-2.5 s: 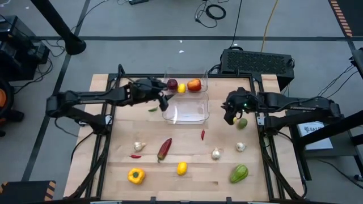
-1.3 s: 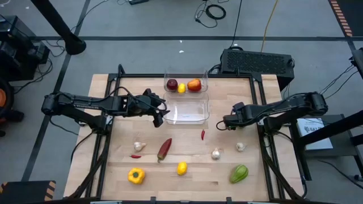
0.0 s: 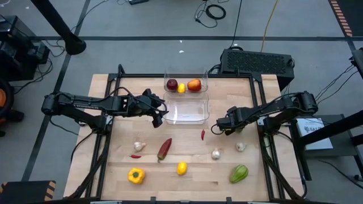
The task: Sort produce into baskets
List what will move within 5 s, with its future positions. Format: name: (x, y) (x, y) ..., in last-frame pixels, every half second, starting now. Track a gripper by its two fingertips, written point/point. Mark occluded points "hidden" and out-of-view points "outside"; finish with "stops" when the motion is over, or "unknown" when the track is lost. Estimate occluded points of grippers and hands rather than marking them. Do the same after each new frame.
robot's left gripper: (165, 101)/(169, 111) (165, 101)/(169, 111) (164, 101)/(168, 111) (164, 96)/(168, 106) (165, 91)/(169, 102) (165, 91)/(169, 102) (165, 91)/(169, 102) (164, 92)/(168, 102) (166, 101)/(170, 111) (172, 139)/(172, 151) (165, 138)/(169, 148)
robot's right gripper: (234, 126)/(244, 121) (235, 130)/(244, 125) (231, 130)/(237, 126) (214, 119)/(219, 112) (194, 81)/(199, 74) (193, 85)/(197, 80) (194, 87)/(199, 80) (196, 86)/(202, 77) (199, 115)/(202, 106) (198, 129)/(199, 119) (197, 131)/(199, 121)

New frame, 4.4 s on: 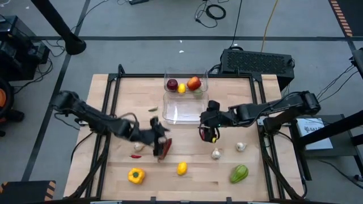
long dark red pepper: (164, 149) (164, 149) (164, 149) (165, 149) (166, 149) (167, 149) (170, 149) (172, 134) (180, 105) (180, 99) (178, 101)
robot's left gripper: (170, 131)/(172, 142) (166, 140)/(170, 150) (163, 139)/(169, 150) (162, 141)/(168, 153) (162, 144)/(166, 154) (163, 146)/(165, 153) (164, 146)/(166, 152) (167, 133)/(169, 139) (175, 99)/(177, 105) (177, 96)/(181, 100) (175, 98)/(179, 102)
robot's right gripper: (198, 127)/(199, 117) (197, 131)/(199, 121) (198, 132)/(199, 122) (198, 132)/(199, 122) (198, 132)/(199, 122) (198, 132)/(199, 122) (199, 132)/(199, 122) (200, 133)/(200, 123) (204, 132)/(204, 121) (206, 128)/(206, 117) (209, 125)/(209, 115)

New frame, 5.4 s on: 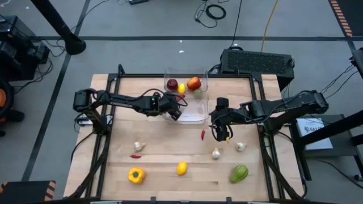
long dark red pepper: (176, 101) (178, 112) stops
robot's left gripper: (171, 102)/(175, 105) (170, 101)/(176, 107) (157, 91)/(163, 99) (144, 91)/(150, 98) stops
robot's right gripper: (209, 125)/(209, 115) (208, 125)/(209, 115) (208, 138)/(210, 130) (201, 140)/(207, 135) (199, 137)/(204, 134) (205, 136)/(208, 134) (208, 136)/(211, 134) (199, 134)/(207, 130) (200, 132)/(208, 128) (204, 132)/(208, 130) (206, 133)/(208, 132)

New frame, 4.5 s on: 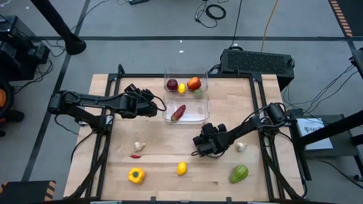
small red chili: hidden hidden hidden (203, 120) (199, 101) (197, 96) hidden (189, 106) stops
robot's left gripper: (144, 90)/(150, 97) (144, 90)/(150, 97) (144, 90)/(150, 97) (143, 89)/(149, 96) (136, 81)/(142, 87) (134, 79)/(141, 84) (145, 94)/(150, 100) (148, 103)/(152, 110) (149, 103)/(152, 112) (151, 103)/(153, 112) (152, 106)/(153, 111)
robot's right gripper: (204, 132)/(208, 130) (206, 133)/(208, 132) (206, 138)/(207, 137) (203, 130)/(204, 129) (199, 99)/(200, 97) (198, 98)/(199, 96) (200, 101)/(201, 99) (199, 103)/(202, 99) stops

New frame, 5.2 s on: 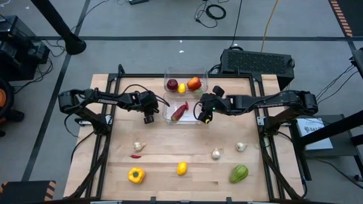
robot's left gripper: (153, 107)/(153, 111) (152, 106)/(152, 109) (152, 105)/(153, 109) (151, 104)/(153, 112) (152, 105)/(152, 113) (153, 108)/(153, 111) (152, 107)/(153, 110) (164, 94)/(164, 97) (178, 102)/(179, 105) (177, 101)/(179, 106) (173, 101)/(174, 107)
robot's right gripper: (199, 105)/(202, 100) (206, 119)/(208, 113) (218, 154)/(219, 148) (216, 161)/(217, 155) (215, 163)/(216, 157) (215, 163)/(216, 157) (215, 163)/(216, 157) (214, 161)/(215, 155) (215, 163)/(216, 157) (215, 162)/(216, 156) (222, 164)/(224, 158)

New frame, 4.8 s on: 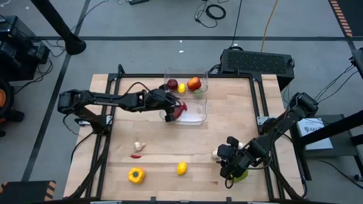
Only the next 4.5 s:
white garlic bulb: (216, 154) hidden hidden hidden hidden hidden hidden hidden (205, 143) (200, 115)
robot's left gripper: (179, 99)/(180, 105) (163, 100)/(164, 107) (145, 99)/(147, 104) (150, 106)/(151, 111) (158, 109)/(159, 115) (159, 109)/(160, 115) (159, 111)/(160, 116) (158, 109)/(159, 115) stops
robot's right gripper: (217, 163)/(219, 157) (217, 162)/(220, 152) (213, 161)/(219, 149) (215, 158)/(222, 146) (217, 157)/(223, 145) (218, 156)/(222, 146) (218, 154)/(221, 148) (218, 158)/(220, 152) (209, 153)/(211, 146) (200, 117)/(202, 111)

